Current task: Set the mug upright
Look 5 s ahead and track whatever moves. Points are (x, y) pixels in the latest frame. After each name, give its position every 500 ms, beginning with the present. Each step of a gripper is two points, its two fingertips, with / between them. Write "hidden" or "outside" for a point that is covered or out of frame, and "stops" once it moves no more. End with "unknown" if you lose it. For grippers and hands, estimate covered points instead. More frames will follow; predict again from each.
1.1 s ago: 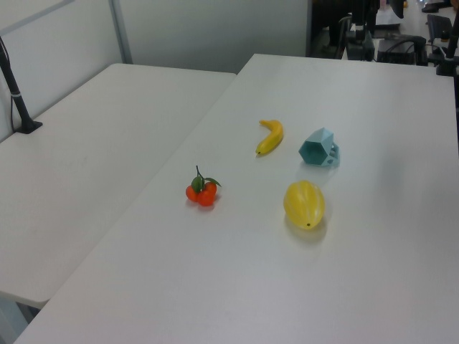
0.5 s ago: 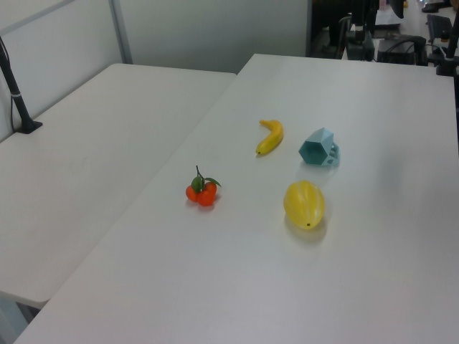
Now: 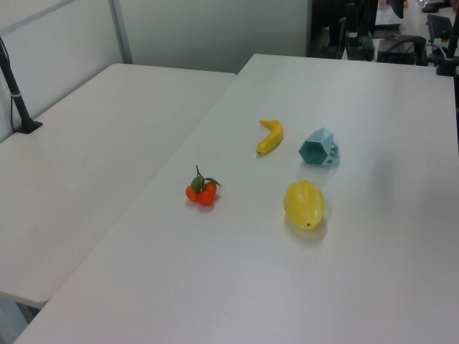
teal hexagonal mug: (319, 148) (319, 148) (319, 148) (319, 148) (319, 148) (319, 148) (319, 148) (319, 148) (320, 146) (321, 140) (319, 133)
gripper: (368, 39)/(360, 49) (352, 51)/(345, 62) (321, 77)/(309, 94) (315, 102)/(307, 127) (312, 127)/(305, 153) (316, 133)/(309, 159) (316, 133)/(311, 154) (324, 132)/(321, 153) (328, 134)/(326, 145) (328, 128)/(327, 131) (330, 121)/(328, 124)

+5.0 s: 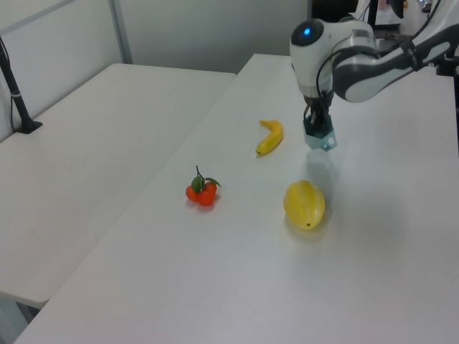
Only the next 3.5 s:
teal hexagonal mug: (319, 133) (310, 135) (306, 140) stops
gripper: (329, 122)/(328, 124) (325, 128)/(323, 129) (326, 129)/(321, 131) (328, 134)/(321, 136) (335, 116)/(317, 124) (351, 60)/(335, 66) (371, 34)/(359, 38) (370, 35)/(358, 42)

